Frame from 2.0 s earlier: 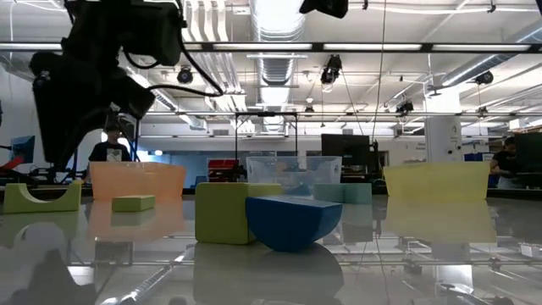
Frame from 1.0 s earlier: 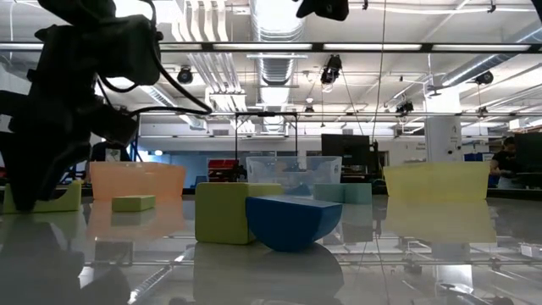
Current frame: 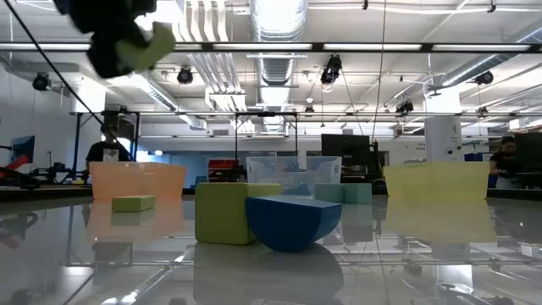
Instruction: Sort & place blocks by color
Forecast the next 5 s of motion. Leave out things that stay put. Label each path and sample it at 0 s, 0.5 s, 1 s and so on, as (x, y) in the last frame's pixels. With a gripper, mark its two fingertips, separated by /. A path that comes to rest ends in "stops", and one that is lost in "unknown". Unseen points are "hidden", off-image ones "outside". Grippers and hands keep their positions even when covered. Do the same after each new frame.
green arch block: (146, 48) hidden hidden hidden hidden hidden (357, 80) (392, 121) (421, 160) (429, 177) hidden
robot's left gripper: (150, 60)/(148, 45) outside outside outside outside outside outside stops
robot's right gripper: outside outside outside outside outside outside (339, 70)/(346, 75) (378, 126)/(386, 127) (422, 168)/(432, 167) (426, 179)/(437, 177) (420, 175)/(436, 174)

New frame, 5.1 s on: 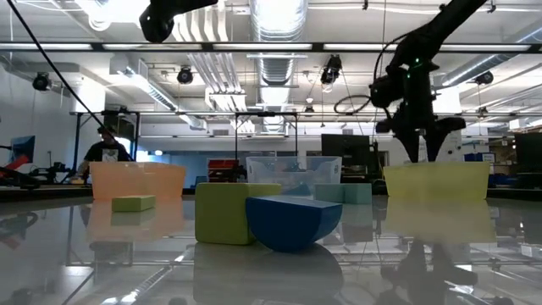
small blue block: hidden hidden hidden hidden hidden hidden hidden hidden (411, 151) (343, 146) (274, 141)
robot's left gripper: outside (205, 31)/(209, 2) (207, 34)/(211, 5) (207, 35)/(212, 8) stops
robot's right gripper: (417, 168)/(432, 168) (389, 112)/(402, 118) (393, 81)/(406, 91) (464, 102)/(490, 112) outside outside outside outside (380, 129)/(394, 137) (288, 108)/(297, 115) (268, 140)/(276, 145)

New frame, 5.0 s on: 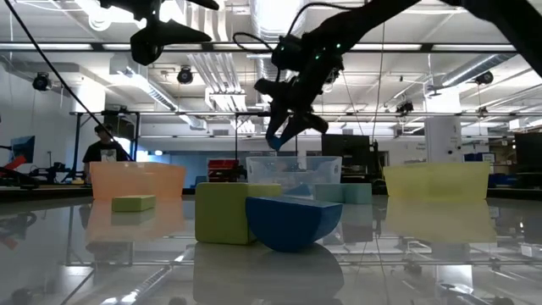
small blue block: (274, 141) (274, 171) hidden hidden hidden hidden hidden hidden hidden hidden hidden
flat green rectangular block: (134, 203) (134, 203) (134, 203) (134, 203) (134, 203) (134, 203) (134, 203) (130, 203) (127, 203) (132, 193) (183, 84)
robot's left gripper: (208, 35)/(214, 9) (207, 36)/(214, 10) (207, 37)/(214, 11) (205, 42)/(213, 16) (165, 93)/(180, 69) (127, 143)/(153, 124) (120, 180)/(147, 170) (121, 192)/(148, 186) (125, 199)/(151, 194) (131, 198)/(145, 195) (189, 101)/(196, 88)
robot's right gripper: (268, 140)/(276, 145) (267, 169)/(276, 174) (267, 171)/(278, 176) (268, 156)/(279, 162) (274, 112)/(283, 118) (284, 59)/(292, 66) (283, 49)/(290, 57) (287, 58)/(295, 66) (287, 58)/(295, 66) (289, 53)/(296, 61) outside

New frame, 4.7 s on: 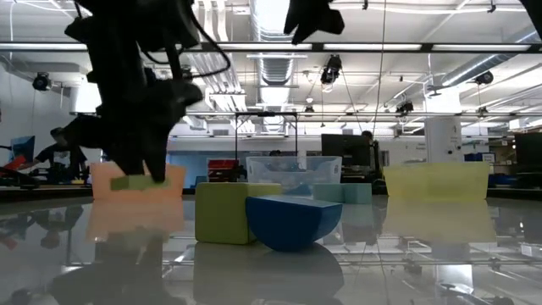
flat green rectangular block: (140, 182) (207, 29) hidden hidden hidden hidden hidden hidden (352, 88) (388, 122) (406, 132)
robot's left gripper: (144, 179)/(156, 174) (212, 23)/(213, 6) outside outside outside outside outside outside outside outside outside
robot's right gripper: (288, 34)/(295, 44) outside outside outside outside outside outside (299, 6)/(303, 20) (355, 95)/(361, 100) (388, 128)/(397, 130) (406, 139)/(416, 141)

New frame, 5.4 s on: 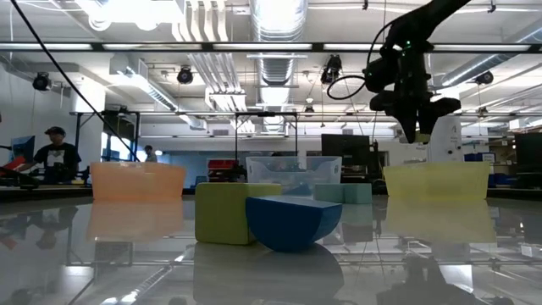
flat green rectangular block: (415, 138) (432, 158) (440, 175) hidden hidden hidden hidden hidden hidden hidden hidden
teal cube block: (357, 193) (357, 193) (357, 193) (357, 193) (357, 193) (357, 193) (357, 193) (357, 193) (364, 192) (363, 191) (340, 153)
robot's right gripper: (414, 146)/(424, 147) (429, 165)/(440, 165) (441, 185)/(456, 184) (418, 166)/(436, 167) (368, 125)/(385, 130) (340, 117)/(359, 125) (345, 167)/(365, 170) (348, 184)/(368, 185) (349, 182)/(369, 183) (358, 196)/(373, 196) (337, 164)/(349, 167)

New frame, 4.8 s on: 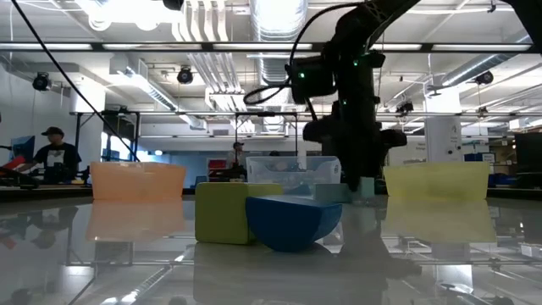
teal cube block: (362, 188) (318, 118) hidden hidden hidden (203, 82) (164, 108) (132, 149) (124, 173) hidden hidden
robot's left gripper: outside outside outside outside outside (238, 18)/(241, 7) (155, 116)/(163, 112) (131, 147)/(137, 146) (127, 165)/(125, 164) stops
robot's right gripper: (353, 189)/(364, 190) (294, 81)/(303, 92) outside outside outside outside outside outside outside stops

